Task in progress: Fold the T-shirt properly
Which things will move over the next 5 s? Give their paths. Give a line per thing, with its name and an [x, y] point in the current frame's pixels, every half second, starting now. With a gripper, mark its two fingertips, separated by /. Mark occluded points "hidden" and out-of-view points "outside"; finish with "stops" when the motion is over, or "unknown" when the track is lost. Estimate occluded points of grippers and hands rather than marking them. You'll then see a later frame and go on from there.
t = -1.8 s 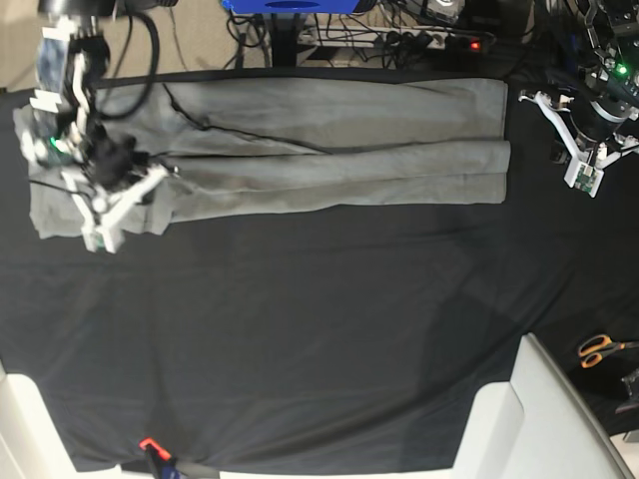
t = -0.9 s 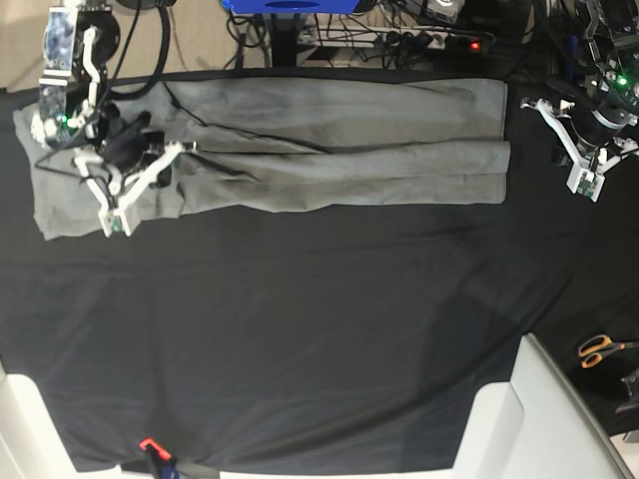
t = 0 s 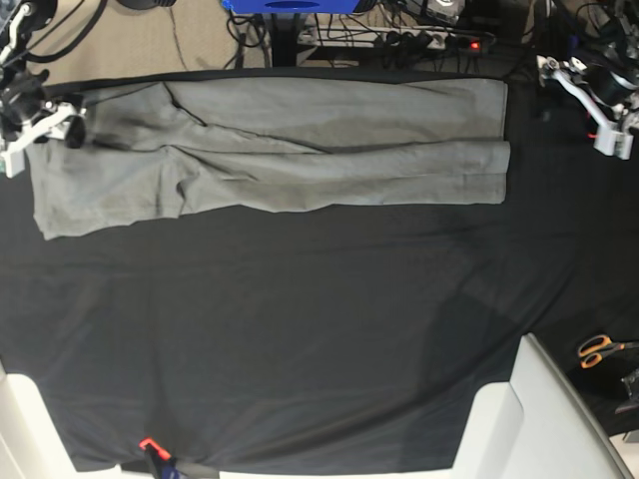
grey T-shirt: [256, 149] [256, 149] [256, 149] [256, 149] [271, 150] [295, 154] [299, 157] [265, 154] [256, 154] [252, 154] [250, 153]
robot's left gripper: [586, 130]/[534, 117] [553, 152]/[509, 157] [513, 158]/[471, 160] [487, 159]/[445, 162] [459, 149]/[453, 149] [514, 169]/[512, 169] [487, 177]/[485, 176] [394, 183]/[392, 183] [343, 181]/[341, 181] [318, 172]/[316, 172] [299, 177]/[248, 157]

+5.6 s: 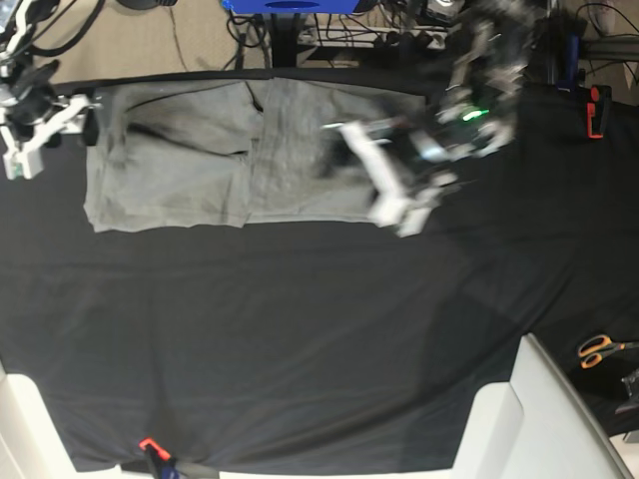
robot's left gripper: [364, 201]/[319, 178] [549, 146]/[548, 146] [568, 121]/[568, 121] [558, 118]/[558, 117] [558, 117]/[558, 117] [558, 117]/[558, 117] [558, 117]/[558, 117] [557, 106]/[557, 105] stops
robot's right gripper: [90, 149]/[59, 149] [236, 88]/[203, 101] [293, 88]/[262, 103] [294, 86]/[265, 100] [283, 98]/[276, 101] [278, 100]/[277, 100] [261, 106]/[259, 107] [255, 110]/[254, 110] [251, 106]/[249, 107] [210, 161]/[174, 166] [56, 171]/[22, 154]

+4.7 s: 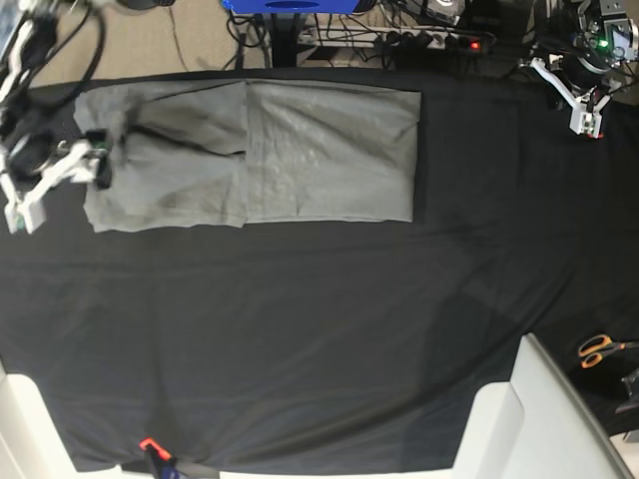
grey T-shirt: [247, 153] [247, 153] [247, 153] [247, 153] [247, 153] [247, 153] [247, 153] [242, 151] [240, 150] [275, 157] [293, 157]
robot's right gripper: [108, 191]/[61, 191] [60, 175]/[28, 157] [129, 165]/[90, 157] [113, 179]/[84, 162] [109, 170]/[80, 157] [135, 170]/[106, 157] [154, 169]/[126, 159] [147, 152]/[145, 152] [129, 175]/[126, 175] [201, 187]/[197, 186] [261, 176]/[257, 175]

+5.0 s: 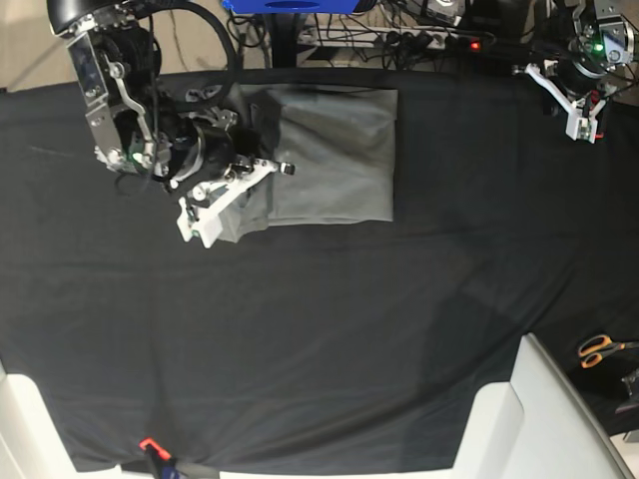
robot's left gripper: [549, 112]/[549, 112] [549, 113]/[549, 113] [549, 113]/[549, 113] [549, 112]/[549, 112] [549, 112]/[549, 112] [549, 112]/[549, 112] [550, 112]/[549, 112] [506, 123]/[506, 123] [467, 155]/[422, 143] [392, 165]/[351, 149] [337, 174]/[300, 157]
robot's right gripper: [261, 176]/[257, 175] [263, 179]/[259, 178] [280, 175]/[258, 167] [291, 175]/[266, 167] [323, 165]/[297, 159] [368, 163]/[342, 171] [393, 153]/[368, 164] [260, 228]/[234, 226] [232, 188]/[207, 188] [227, 183]/[203, 183] [216, 170]/[193, 169]

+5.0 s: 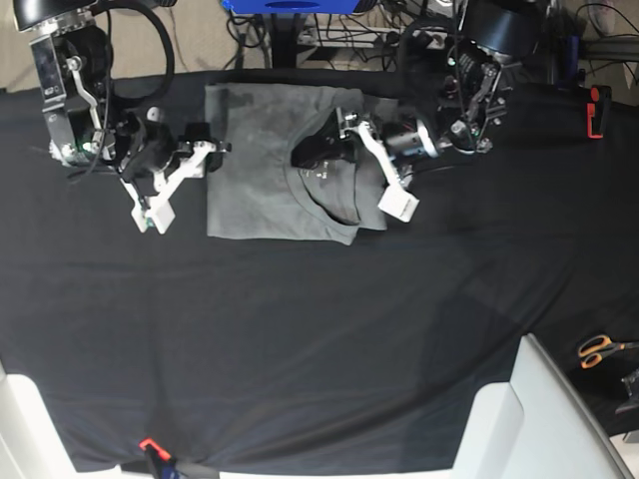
grey T-shirt: [298, 162] [326, 162] [326, 172] [297, 196] [285, 211] stops
robot's left gripper: [337, 174]/[300, 157] [327, 153]/[322, 151] [348, 189]/[346, 183] [311, 231]/[311, 224] [284, 243]/[284, 236] [283, 243]/[283, 236] [284, 277]/[285, 234] [288, 334]/[289, 288] [311, 304]/[311, 303] [324, 188]/[324, 188] [513, 192]/[513, 192]
robot's right gripper: [216, 170]/[193, 169] [164, 184]/[142, 178] [153, 189]/[132, 182] [155, 188]/[134, 180] [155, 188]/[134, 180] [154, 189]/[133, 181] [164, 185]/[143, 177] [166, 179]/[145, 172] [179, 188]/[165, 187] [241, 171]/[241, 171] [254, 184]/[253, 184]

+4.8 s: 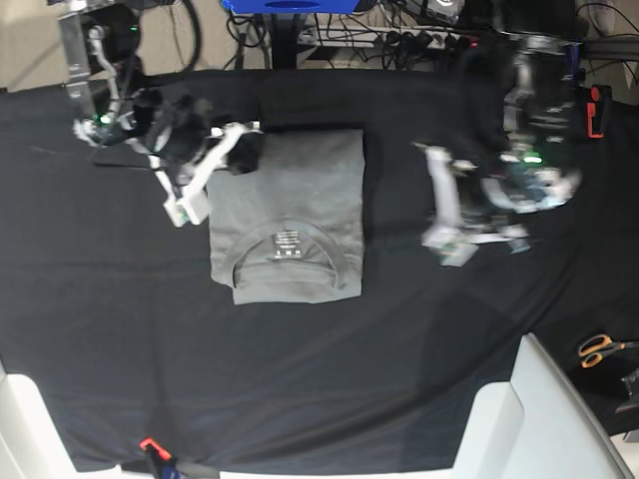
robot's left gripper: [430, 216]/[430, 216] [533, 154]/[533, 154] [532, 149]/[532, 148] [484, 163]/[484, 162] [358, 188]/[358, 188] [342, 159]/[342, 159] [361, 170]/[361, 170] [421, 86]/[421, 86] outside outside [399, 7]/[399, 7]
robot's right gripper: [251, 174]/[251, 174] [247, 174]/[246, 174] [248, 175]/[248, 175] [221, 187]/[220, 187] [178, 180]/[178, 180] [178, 174]/[177, 174] [179, 172]/[178, 172] [146, 105]/[146, 105] outside outside outside

